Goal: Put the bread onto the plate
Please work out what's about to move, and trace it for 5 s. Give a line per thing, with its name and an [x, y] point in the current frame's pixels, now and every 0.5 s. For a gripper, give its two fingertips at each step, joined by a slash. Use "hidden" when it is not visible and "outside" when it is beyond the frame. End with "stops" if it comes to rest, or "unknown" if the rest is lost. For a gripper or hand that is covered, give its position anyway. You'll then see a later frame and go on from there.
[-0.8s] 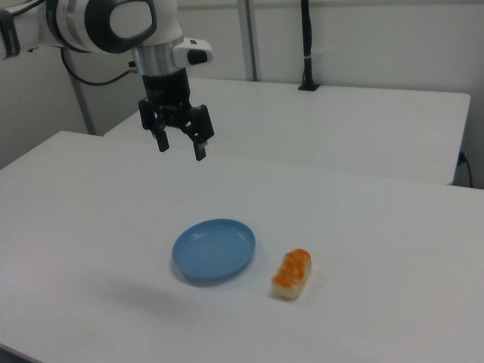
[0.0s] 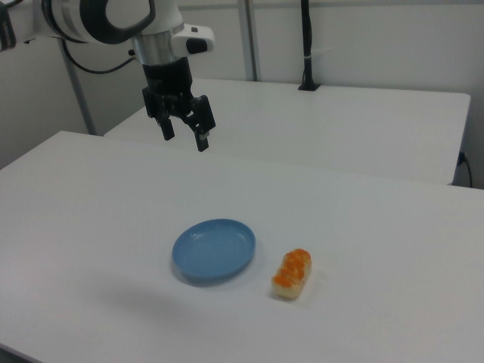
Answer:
gripper: [202, 149]/[171, 140] [202, 149]/[171, 140] [202, 149]/[171, 140] [202, 149]/[171, 139] [203, 150]/[172, 140] [248, 167]/[211, 160] [289, 232]/[250, 223] [313, 260]/[275, 250] [318, 276]/[282, 265] [312, 272]/[278, 260] [298, 275]/[284, 270]

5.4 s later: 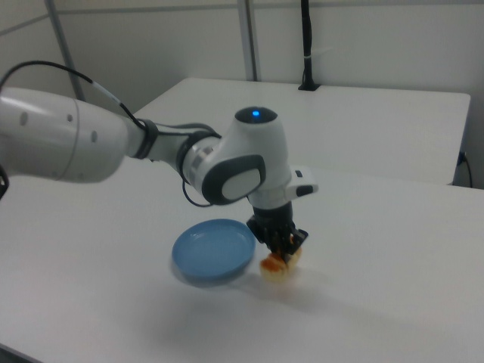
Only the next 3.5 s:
orange-topped bread roll: [281, 260] [239, 232] [225, 229] [228, 240] [230, 250] stops
gripper: [287, 263]/[279, 260] [236, 227]/[230, 224] [222, 231]/[218, 230] [217, 248]/[213, 246] [236, 232]/[210, 220] [227, 178]/[198, 165] [194, 140]/[164, 129] [197, 133]/[161, 126]

